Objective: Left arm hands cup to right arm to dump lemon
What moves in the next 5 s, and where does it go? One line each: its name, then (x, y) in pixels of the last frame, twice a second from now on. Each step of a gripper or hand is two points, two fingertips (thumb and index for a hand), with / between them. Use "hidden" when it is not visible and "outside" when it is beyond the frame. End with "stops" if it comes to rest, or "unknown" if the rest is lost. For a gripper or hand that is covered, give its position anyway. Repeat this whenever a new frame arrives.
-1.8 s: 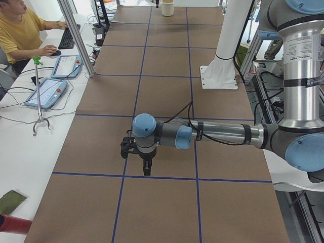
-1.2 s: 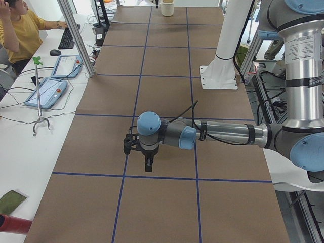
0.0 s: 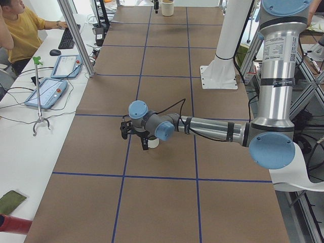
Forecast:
white mug: (152, 141) (152, 141) (152, 140) (151, 136) (145, 108) (144, 83) (142, 72) (141, 61) (139, 58) (141, 56) (146, 54)
hand on the left: outside outside (42, 32)/(45, 34) (42, 34)/(45, 37) (28, 16)/(32, 15) (17, 5)/(19, 2) (35, 17)/(39, 17) (52, 28)/(56, 30) stops
hand on the right: (66, 27)/(70, 26) (62, 25)/(66, 23) (45, 24)/(48, 23) (3, 25)/(2, 30) (19, 37)/(17, 42) (33, 41)/(31, 46) (36, 38)/(34, 43) stops
robot's left gripper: (146, 148)/(145, 134) (150, 148)/(149, 134) (153, 147)/(152, 137) (152, 138)/(152, 138) (146, 110)/(146, 110) (145, 83)/(145, 83) (145, 67)/(145, 67) (143, 61)/(143, 60) (141, 56)/(140, 56) (144, 55)/(144, 54) (148, 54)/(147, 53)
robot's right gripper: (157, 13)/(155, 10) (157, 14)/(155, 11) (157, 15)/(156, 11) (157, 17)/(155, 13) (155, 23)/(154, 20) (151, 28)/(150, 25) (150, 36)/(147, 33) (154, 45)/(150, 40) (159, 51)/(155, 45) (162, 53)/(158, 46) (161, 54)/(157, 48)

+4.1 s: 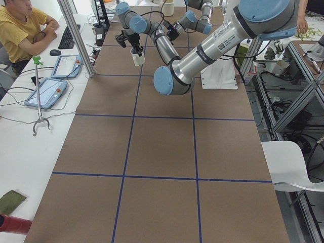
white mug: (138, 57) (143, 56) (147, 54) (150, 53) (153, 52) (156, 51) (157, 51) stops
hand on the left: (52, 29)/(56, 31) (52, 29)/(56, 31) (52, 29)/(56, 31) (52, 29)/(56, 31) (52, 29)/(56, 31) (52, 29)/(56, 31) (52, 29)/(56, 31) (52, 29)/(56, 31) (52, 29)/(56, 31) (52, 29)/(56, 31) (48, 25)/(52, 25)
robot's left gripper: (141, 56)/(141, 56) (145, 54)/(145, 54) (149, 53)/(149, 53) (153, 52)/(153, 52) (155, 51)/(155, 50) (158, 50)/(158, 50) (160, 49)/(160, 49) (160, 49)/(160, 49) (161, 49)/(160, 48) (164, 48)/(158, 41) (161, 44)/(154, 37)

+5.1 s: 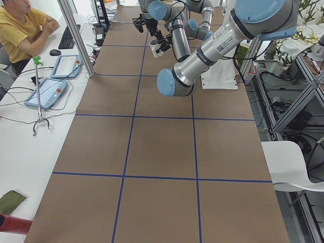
white mug: (156, 48) (152, 40) (150, 34) hidden hidden hidden hidden hidden hidden hidden hidden
hand on the left: (47, 24)/(51, 24) (27, 17)/(30, 12) (14, 13)/(17, 5) (14, 13)/(17, 5) (14, 13)/(17, 5) (14, 13)/(17, 5) (18, 12)/(20, 5) (22, 11)/(23, 6) (21, 12)/(23, 6) stops
robot's left gripper: (160, 44)/(153, 37) (157, 46)/(150, 39) (157, 47)/(150, 39) (157, 47)/(150, 40) (157, 49)/(150, 42) (156, 50)/(149, 43) (157, 51)/(151, 44) (159, 51)/(152, 44) (158, 51)/(151, 44) (158, 51)/(151, 44) (159, 49)/(152, 42)
robot's right gripper: (156, 52)/(154, 47) (152, 43)/(151, 40) (150, 34)/(150, 32) (150, 27)/(151, 25) (150, 20)/(152, 18) (152, 15)/(154, 13) (155, 6)/(157, 6) (158, 0)/(161, 2) outside/(165, 0) outside outside

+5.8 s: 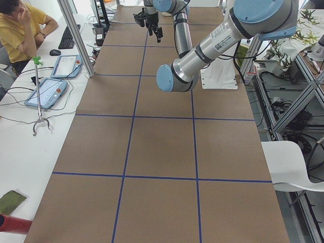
white mug: hidden hidden hidden hidden hidden hidden hidden hidden hidden (129, 22) (134, 34)
robot's left gripper: (159, 43)/(152, 36) (158, 43)/(151, 36) (158, 42)/(151, 36) (158, 43)/(151, 36) (158, 43)/(151, 37) (158, 44)/(151, 38) (158, 45)/(151, 38) (158, 46)/(151, 40) (158, 47)/(151, 40) (156, 48)/(149, 42) (154, 49)/(148, 42)
robot's right gripper: outside outside outside outside outside outside outside outside/(140, 4) (132, 11)/(135, 13) (126, 25)/(129, 22) (132, 38)/(134, 33)

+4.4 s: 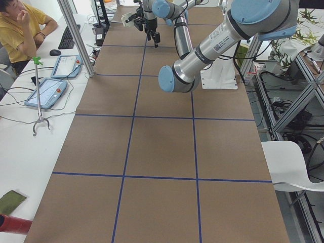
white mug: (128, 20) (133, 33) (139, 40) (147, 47) (148, 48) (150, 49) stops
hand on the left: (19, 16)/(23, 11) (19, 16)/(23, 11) (15, 16)/(16, 11) (11, 17)/(8, 12) stops
robot's right gripper: (126, 23)/(129, 21) (131, 36)/(133, 31) (139, 45)/(139, 40) (146, 51)/(146, 45) (150, 53)/(150, 47) stops

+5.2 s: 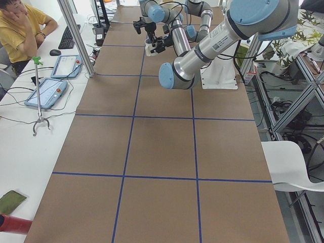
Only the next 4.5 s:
white mug: (151, 48) (150, 48) (150, 48) (146, 50) (138, 54) (137, 69) (142, 94) (146, 118) (147, 131) (145, 136)
hand on the left: (11, 17)/(7, 12) (11, 17)/(7, 12) (11, 17)/(7, 12) (11, 17)/(7, 12) (11, 17)/(7, 12) (13, 17)/(10, 11) (16, 16)/(15, 10) (20, 15)/(20, 9) (19, 15)/(18, 9) (14, 16)/(12, 10)
robot's left gripper: (154, 47)/(154, 46) (154, 46)/(154, 46) (154, 47)/(153, 46) (149, 48)/(149, 47) (139, 50)/(139, 50) (134, 68)/(134, 68) (138, 96)/(138, 96) (146, 125)/(146, 125) (147, 137)/(147, 136) (145, 139)/(145, 139)
robot's right gripper: (151, 52)/(150, 45) (151, 52)/(150, 45) (153, 52)/(152, 45) (154, 51)/(153, 45) (155, 51)/(154, 45) (153, 51)/(152, 45) (147, 50)/(146, 44) (143, 48)/(142, 42) (139, 44)/(138, 38) (139, 39)/(138, 34)

